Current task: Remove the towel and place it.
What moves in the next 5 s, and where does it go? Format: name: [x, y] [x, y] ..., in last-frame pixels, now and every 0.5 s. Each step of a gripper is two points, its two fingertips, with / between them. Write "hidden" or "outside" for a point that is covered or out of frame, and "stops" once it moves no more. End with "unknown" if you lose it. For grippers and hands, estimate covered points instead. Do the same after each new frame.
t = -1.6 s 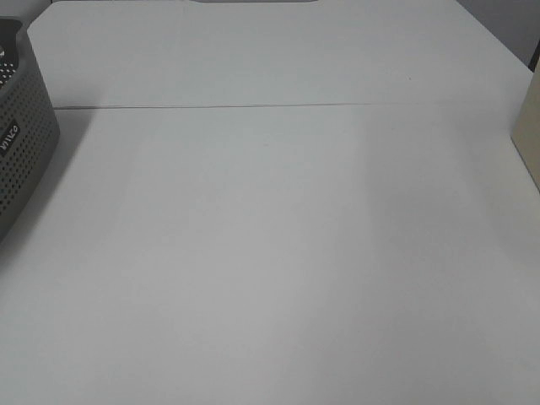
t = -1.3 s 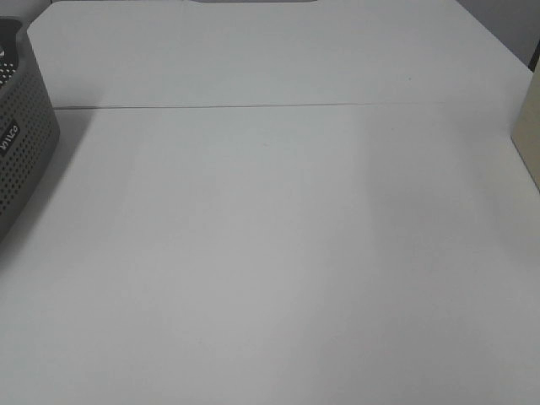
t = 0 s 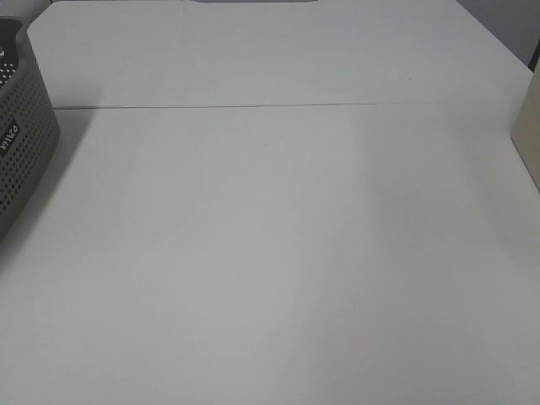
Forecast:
dark grey towel: hidden hidden hidden hidden hidden hidden [40, 39] [75, 68] [78, 83] [81, 105] [95, 106]
right gripper: outside outside outside outside outside outside outside outside outside [448, 57]/[418, 156] [378, 78]/[355, 159]

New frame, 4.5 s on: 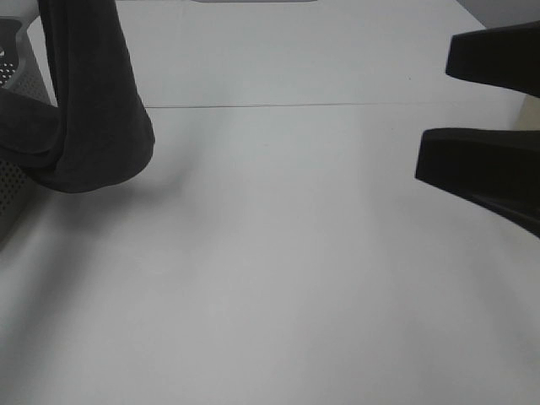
dark grey towel: [81, 106] [96, 106] [111, 106] [117, 106] [117, 105] [118, 105] [118, 106] [119, 107] [120, 107] [118, 106] [124, 99]
right gripper: [448, 57]/[418, 156] [373, 80]/[351, 159] [298, 103]/[283, 162] [240, 120]/[226, 168] [209, 136]/[195, 183] [203, 146]/[191, 185] [199, 156]/[189, 183] [196, 166]/[188, 182] [195, 175]/[189, 188] [201, 170]/[198, 179] [223, 161]/[219, 169]

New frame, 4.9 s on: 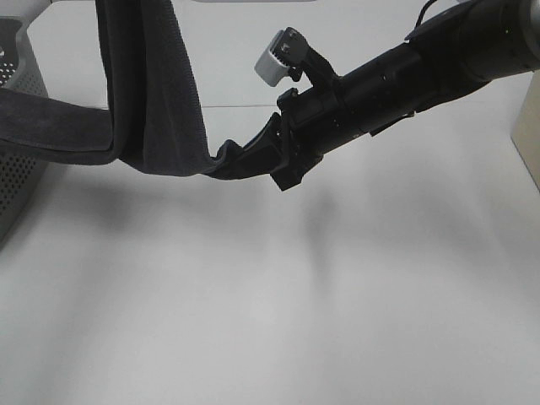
dark grey towel: [125, 100] [121, 94] [127, 66] [164, 36] [227, 49] [232, 71] [234, 81] [261, 71] [270, 65] [291, 62] [278, 62]
right gripper: [216, 167]/[212, 175] [240, 142]/[238, 150] [247, 93]/[246, 103] outside outside outside outside outside outside outside outside

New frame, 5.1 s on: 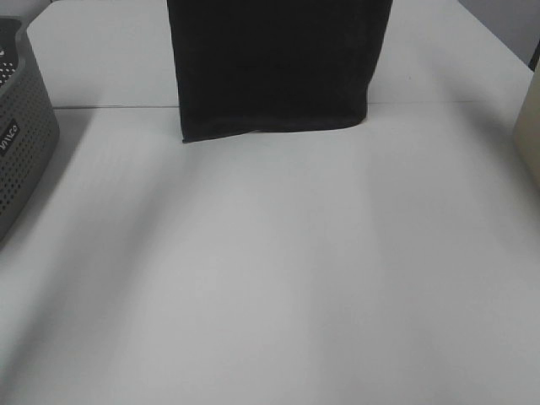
dark grey towel: [275, 62] [288, 64] [284, 67] [314, 72] [314, 76] [293, 100] [283, 131] [275, 212] [289, 305] [294, 312] [297, 309]
left gripper: outside outside outside outside outside outside outside outside [29, 300]/[23, 314] [35, 390]/[30, 400] outside

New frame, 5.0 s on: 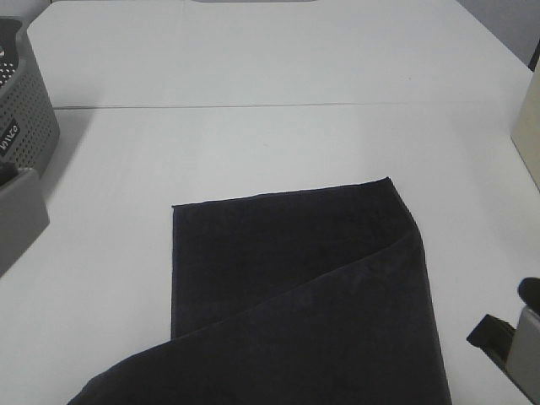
left gripper: outside outside outside outside [57, 353]/[30, 363] [91, 41]/[84, 59] outside outside [83, 21]/[4, 17] [103, 39]/[34, 41] [132, 89]/[82, 111]
right gripper: outside outside outside outside [390, 349]/[407, 356] [391, 41]/[341, 90] outside outside outside outside [397, 90]/[424, 100]

